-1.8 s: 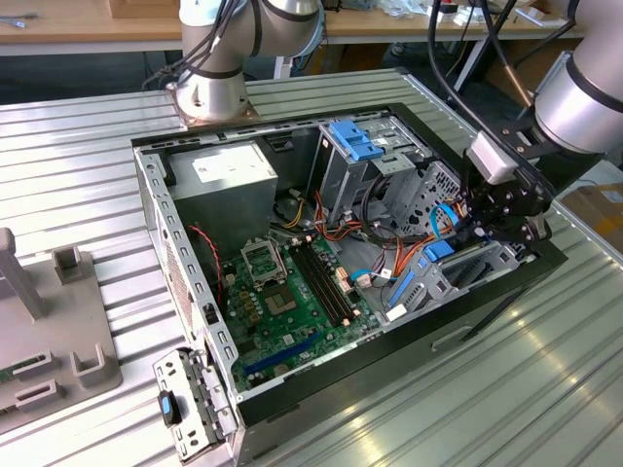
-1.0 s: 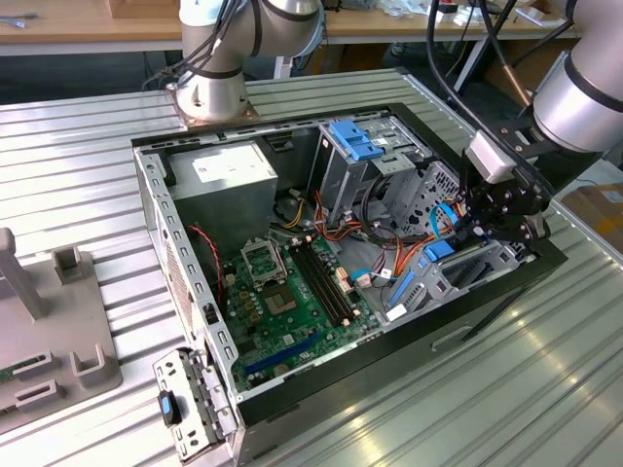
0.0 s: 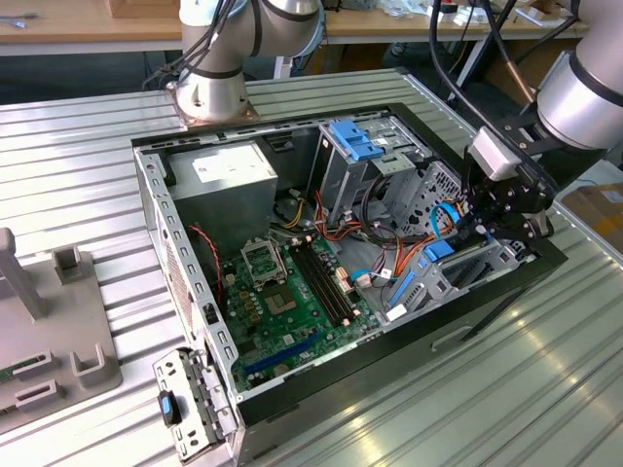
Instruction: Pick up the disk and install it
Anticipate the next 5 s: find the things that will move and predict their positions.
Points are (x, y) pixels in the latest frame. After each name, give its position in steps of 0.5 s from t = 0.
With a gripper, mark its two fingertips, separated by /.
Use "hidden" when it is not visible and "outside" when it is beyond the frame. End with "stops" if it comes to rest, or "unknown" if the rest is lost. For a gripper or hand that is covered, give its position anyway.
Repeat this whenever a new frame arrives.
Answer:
gripper: (467, 228)/(470, 233) (466, 230)/(468, 234) (466, 230)/(468, 234) (466, 230)/(469, 234) (464, 231)/(467, 236) (464, 232)/(467, 236) (464, 233)/(467, 237) (463, 233)/(466, 237) (460, 229)/(469, 242) (465, 222)/(474, 235) (469, 216)/(479, 229)

